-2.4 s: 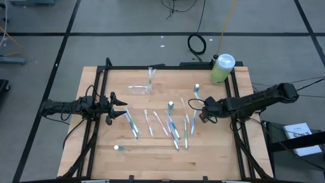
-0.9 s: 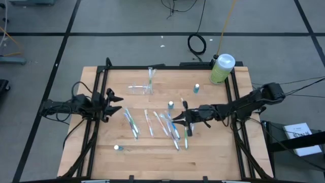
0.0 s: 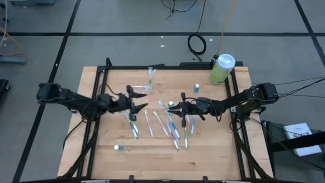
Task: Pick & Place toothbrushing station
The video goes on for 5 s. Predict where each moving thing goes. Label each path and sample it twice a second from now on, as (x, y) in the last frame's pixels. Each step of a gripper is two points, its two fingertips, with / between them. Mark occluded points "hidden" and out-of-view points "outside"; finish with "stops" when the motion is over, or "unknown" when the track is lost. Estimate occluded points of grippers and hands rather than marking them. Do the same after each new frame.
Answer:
light blue wrapped toothbrush: (166, 109) (166, 109) (166, 110) (159, 102) (151, 92) (145, 82) (144, 79) (144, 80) (145, 80) (146, 80) (148, 79)
robot's left gripper: (149, 95)/(150, 104) (163, 97)/(163, 106) (163, 99)/(163, 106) (163, 103)/(163, 104) (150, 82)/(150, 83) (146, 71)/(146, 71) (145, 68)/(145, 68) (144, 70)/(144, 70) (146, 71)/(147, 72) (146, 69)/(150, 71) (146, 66)/(151, 72)
robot's right gripper: (167, 110)/(167, 109) (167, 110)/(167, 110) (167, 110)/(167, 109) (167, 110)/(167, 108) (170, 113)/(170, 105) (180, 106)/(181, 98) (181, 104)/(182, 97) stops

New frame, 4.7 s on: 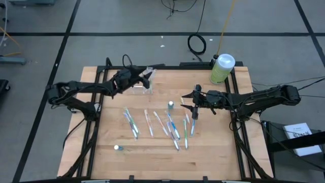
blue and white wrapped toothbrush: (193, 123) (193, 123) (193, 123) (193, 123) (193, 123) (193, 123) (193, 123) (193, 123) (194, 121) (200, 120) (192, 112)
robot's left gripper: (147, 68)/(152, 72) (145, 68)/(150, 75) (146, 76)/(150, 84) (147, 78)/(151, 86) stops
robot's right gripper: (181, 104)/(182, 97) (182, 104)/(183, 97) (182, 104)/(184, 97) (182, 104)/(184, 98) (180, 108)/(181, 102) (182, 107)/(185, 101) (196, 110)/(201, 106) (193, 112)/(198, 109) (194, 113)/(198, 110) (195, 111)/(196, 111) (185, 104)/(185, 104)

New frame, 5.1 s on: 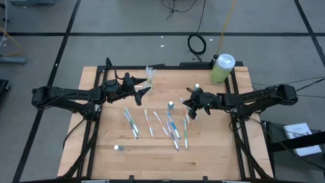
blue and white wrapped toothbrush: (190, 110) (183, 100) (181, 100) (177, 104) (176, 107) (176, 107) (176, 107) (176, 107) (174, 104) (163, 92) (150, 82)
robot's left gripper: (147, 79)/(151, 87) (157, 89)/(159, 97) (163, 91)/(165, 99) (165, 90)/(166, 98) (169, 93)/(169, 102) (172, 96)/(172, 105) (175, 96)/(175, 105) (175, 99)/(175, 102) (173, 98)/(173, 100) (159, 83)/(160, 84) (148, 73)/(148, 74)
robot's right gripper: (183, 103)/(183, 102) (178, 94)/(178, 94) (177, 94)/(177, 93) (173, 99)/(174, 99) (173, 103)/(173, 102) (173, 102)/(173, 102) (173, 103)/(173, 102) (173, 102)/(173, 102) (173, 109)/(173, 104) (180, 104)/(180, 97) (186, 98)/(187, 91)

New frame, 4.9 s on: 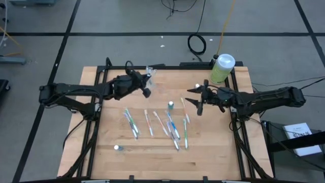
blue and white wrapped toothbrush: (151, 82) (144, 79) (143, 80) (145, 81) (145, 80) (145, 80) (146, 80) (147, 81) stops
robot's left gripper: (150, 74)/(150, 75) (143, 71)/(143, 71) (144, 72)/(145, 72) (147, 74)/(147, 75) (146, 73)/(148, 75) (143, 69)/(149, 73) (145, 72)/(148, 74) (147, 72)/(148, 72) (150, 74)/(150, 74) (152, 74)/(153, 75) (151, 74)/(155, 78)

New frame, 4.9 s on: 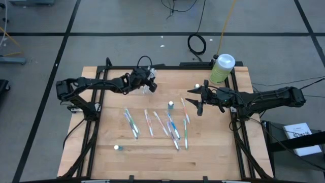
robot's left gripper: (151, 74)/(155, 77) (150, 70)/(155, 75) (144, 70)/(149, 76) (140, 75)/(144, 81) (137, 79)/(140, 85) (141, 91)/(141, 98) (141, 91)/(141, 98) (141, 90)/(141, 98) (141, 91)/(141, 98) (142, 93)/(142, 101) (142, 94)/(142, 101)
robot's right gripper: (186, 98)/(187, 91) (186, 98)/(187, 91) (186, 98)/(187, 91) (186, 100)/(188, 93) (189, 100)/(191, 93) (185, 112)/(185, 106) (182, 125)/(180, 118) (184, 124)/(182, 118) (175, 120)/(174, 114) (174, 120)/(174, 114) (171, 130)/(170, 124)

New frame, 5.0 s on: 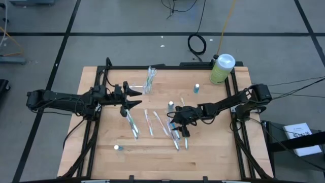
purple wrapped toothbrush: (173, 136) (173, 136) (173, 134) (179, 142) (180, 142) (180, 142) (188, 144) (190, 144) (187, 144) (183, 145) (183, 145)
bright blue wrapped toothbrush: (173, 126) (173, 126) (173, 124) (177, 125) (180, 123) (183, 121) stops
green wrapped toothbrush: (186, 134) (186, 134) (186, 134) (187, 134) (188, 134) (188, 133) (191, 132) stops
robot's right gripper: (171, 130)/(170, 124) (168, 131)/(167, 125) (169, 129)/(169, 123) (178, 138)/(176, 132) (177, 137)/(177, 131) (181, 136)/(181, 130) (188, 138)/(187, 132) (189, 140)/(190, 134) (190, 149)/(193, 143) (187, 151)/(190, 145) (186, 153)/(188, 148)

